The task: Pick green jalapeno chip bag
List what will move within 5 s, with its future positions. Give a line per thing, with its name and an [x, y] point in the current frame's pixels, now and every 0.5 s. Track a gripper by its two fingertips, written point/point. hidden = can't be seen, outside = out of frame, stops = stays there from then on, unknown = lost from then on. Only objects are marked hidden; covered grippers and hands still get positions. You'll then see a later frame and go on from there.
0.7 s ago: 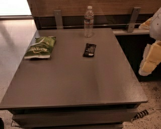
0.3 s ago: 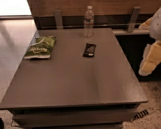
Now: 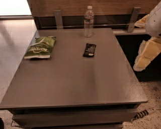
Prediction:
green jalapeno chip bag: [41, 48] [41, 48] [41, 48] [41, 48] [41, 48] [41, 48] [41, 48] [41, 48] [41, 48] [39, 48] [35, 49]
robot gripper with yellow fingers: [137, 69]/[135, 24] [112, 55]/[116, 16] [96, 47]/[102, 11] [85, 44]/[92, 8] [73, 40]/[81, 5] [64, 40]/[70, 13] [56, 44]/[60, 20] [48, 49]/[52, 26] [40, 53]/[45, 31] [35, 59]/[40, 38] [31, 57]/[36, 42]

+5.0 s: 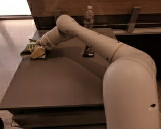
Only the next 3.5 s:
green jalapeno chip bag: [35, 49] [34, 48] [34, 48] [34, 47] [34, 47] [34, 47] [34, 47] [32, 38]
robot gripper with yellow fingers: [31, 57]/[36, 42] [30, 55]/[34, 44] [30, 53]/[33, 44] [30, 53]/[33, 45] [30, 53]/[33, 45] [30, 53]/[33, 45] [30, 53]/[33, 45] [27, 42]/[29, 33]

